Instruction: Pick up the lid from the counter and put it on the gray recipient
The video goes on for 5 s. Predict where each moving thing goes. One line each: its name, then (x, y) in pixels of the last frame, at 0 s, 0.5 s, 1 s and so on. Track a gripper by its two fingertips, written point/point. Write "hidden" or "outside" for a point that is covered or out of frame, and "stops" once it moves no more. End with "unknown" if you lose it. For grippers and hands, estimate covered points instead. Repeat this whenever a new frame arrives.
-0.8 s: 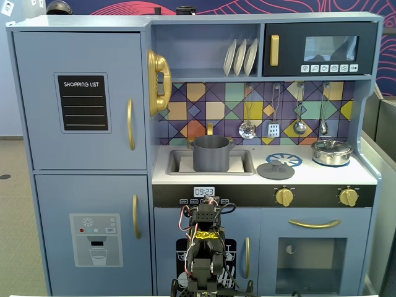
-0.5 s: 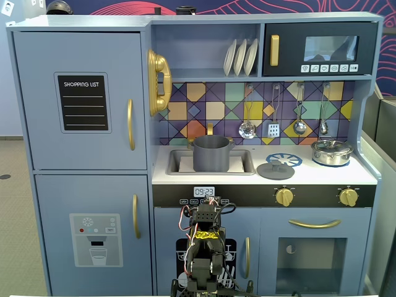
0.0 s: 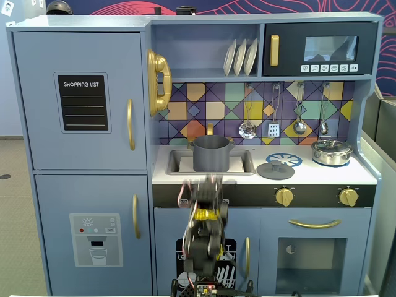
gray pot lid: (275, 170) (275, 170) (275, 170) (275, 170) (275, 170) (276, 170) (277, 169) (273, 159) (240, 138) (218, 138) (213, 139)
black robot gripper: (206, 202)/(212, 202) (241, 169)/(252, 168) (255, 166)/(269, 165) (265, 171)/(280, 169) (270, 170)/(285, 171) (273, 167)/(285, 170) (274, 165)/(283, 166) (270, 155)/(276, 155) (237, 135)/(243, 135) (214, 133)/(220, 133) (209, 135)/(216, 135)

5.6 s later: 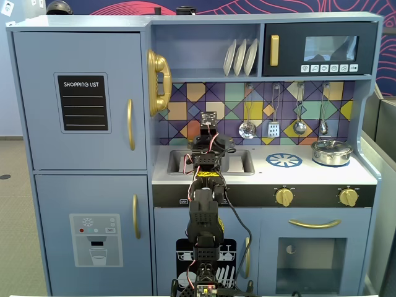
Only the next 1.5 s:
black robot gripper: (207, 135)/(217, 135) (205, 149)/(213, 149) (206, 190)/(212, 190) (207, 221)/(212, 221)

